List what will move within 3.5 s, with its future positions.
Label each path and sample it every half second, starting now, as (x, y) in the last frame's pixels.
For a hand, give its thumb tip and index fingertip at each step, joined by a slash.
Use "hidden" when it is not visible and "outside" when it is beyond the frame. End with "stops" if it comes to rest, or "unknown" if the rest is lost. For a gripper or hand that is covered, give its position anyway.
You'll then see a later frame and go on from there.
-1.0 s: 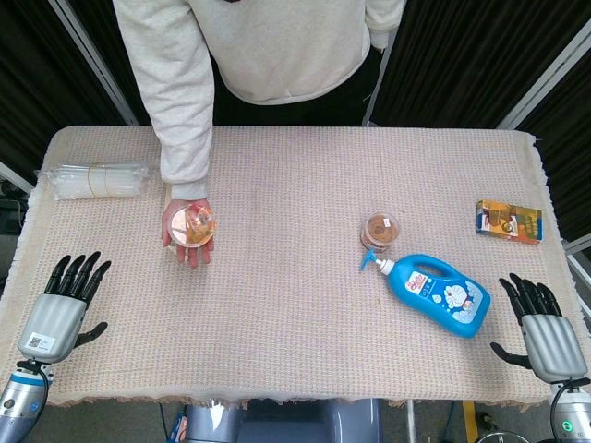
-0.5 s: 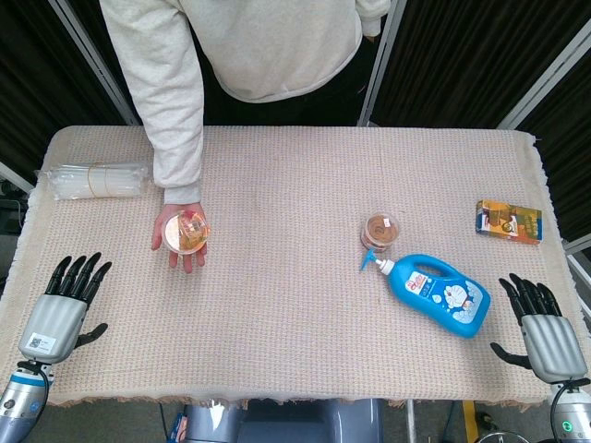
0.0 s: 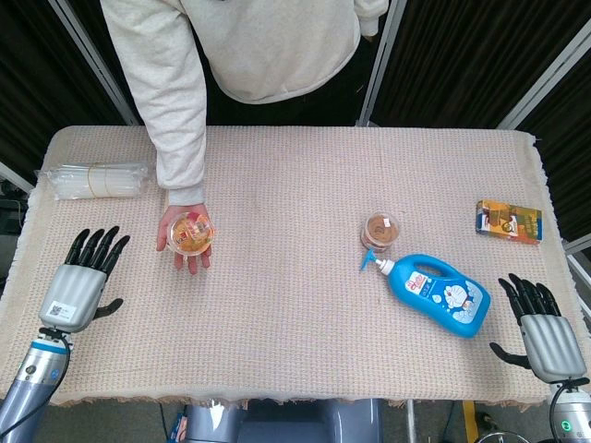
orange jelly cup: (190, 234) (190, 233) (191, 233) (195, 231) (200, 232) (176, 273) (163, 293) (170, 281)
left robot hand: (122, 301)/(128, 237) (156, 269)/(165, 209) (185, 258)/(197, 205) (193, 253)/(203, 208) (196, 256)/(208, 205) (173, 298)/(185, 249) (158, 318)/(172, 271) (159, 315)/(173, 258)

